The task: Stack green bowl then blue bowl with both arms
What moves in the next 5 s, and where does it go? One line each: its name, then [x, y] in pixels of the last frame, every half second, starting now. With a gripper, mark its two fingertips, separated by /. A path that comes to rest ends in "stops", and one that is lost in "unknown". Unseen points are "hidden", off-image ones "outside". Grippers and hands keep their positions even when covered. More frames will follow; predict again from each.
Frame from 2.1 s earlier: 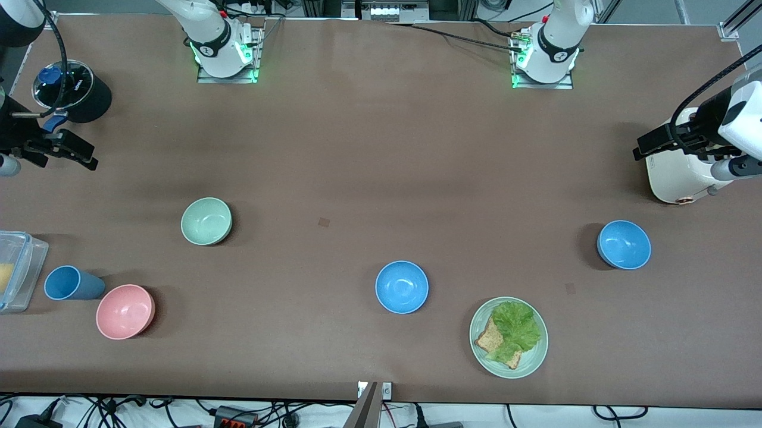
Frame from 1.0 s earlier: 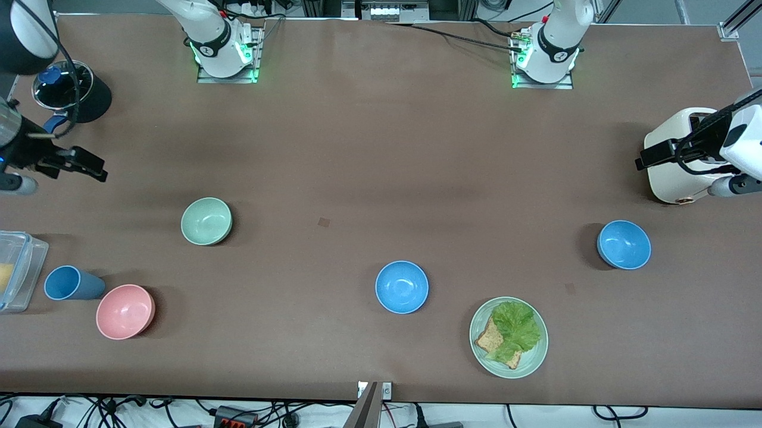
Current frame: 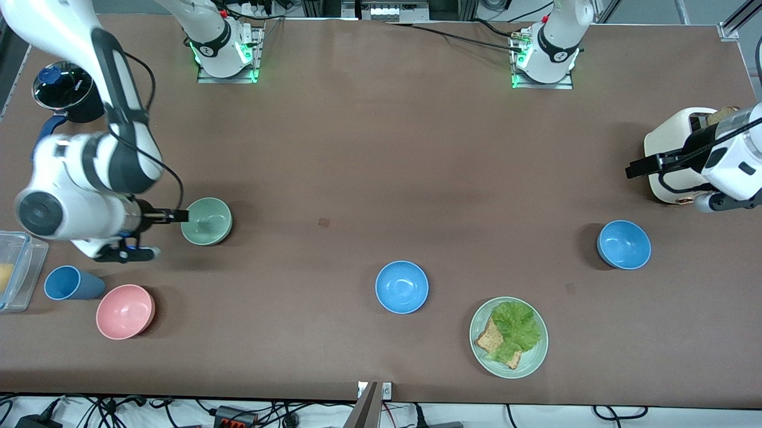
green bowl: [206, 221] [206, 221] [206, 221] [211, 220] [258, 213] [333, 202] [368, 197] stops
blue bowl: [624, 245] [624, 245] [624, 245] [624, 245] [624, 245] [624, 245] [624, 245] [624, 245] [622, 238] [619, 231] [576, 212]
robot's left gripper: [628, 173]/[670, 167] [624, 170]/[664, 163] [611, 179]/[649, 180] [606, 180]/[642, 185] [628, 195]/[661, 200] [634, 219]/[666, 223] [630, 227]/[656, 231] [633, 235]/[657, 239] [639, 240]/[648, 242] [639, 234]/[641, 234] [625, 210]/[626, 210]
robot's right gripper: [148, 217]/[183, 216] [169, 222]/[202, 222] [171, 217]/[199, 218] [184, 216]/[191, 217] [228, 215]/[229, 215] [310, 201]/[311, 201] [344, 194]/[346, 194] [350, 191]/[352, 191] [338, 193]/[360, 196] [243, 205]/[281, 215] [152, 215]/[192, 226]

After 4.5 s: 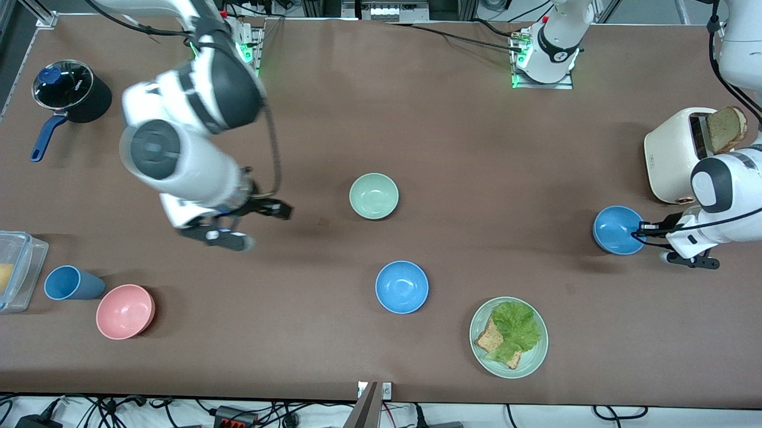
blue bowl: [619, 231] [576, 212] [532, 194] [488, 179] [438, 181] [388, 183] [374, 185] [375, 188] stops
robot's left gripper: [639, 234]/[641, 234] [625, 210]/[626, 210] [570, 180]/[572, 180] [502, 170]/[504, 169] [421, 174]/[422, 173] [389, 175]/[391, 174] [395, 177]/[396, 176] [393, 180]/[395, 179] [392, 181]/[393, 180] [389, 185]/[395, 182] [395, 191]/[403, 185]
robot's right gripper: [243, 205]/[281, 215] [152, 215]/[192, 226] [54, 201]/[96, 208] [22, 191]/[68, 194] [31, 181]/[77, 184] [38, 167]/[83, 169] stops

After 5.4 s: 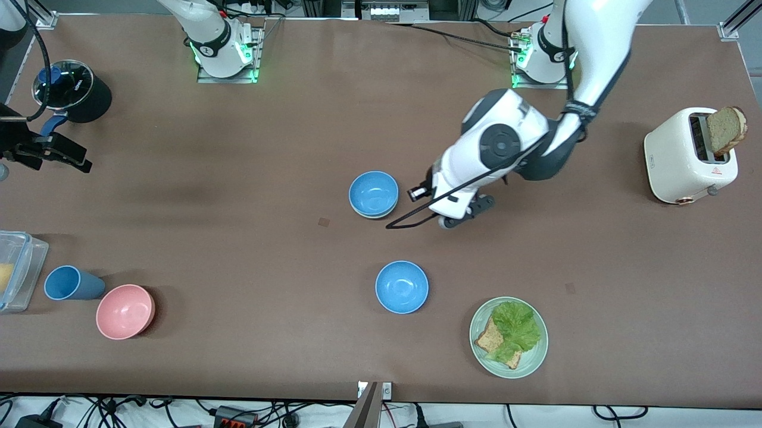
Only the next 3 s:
robot's left gripper: [415, 194]/[426, 188] [463, 198]/[477, 195] [512, 199]/[534, 198] [562, 195]/[601, 197] [620, 181]/[664, 176] [614, 167]/[660, 162] [627, 175]/[674, 172]

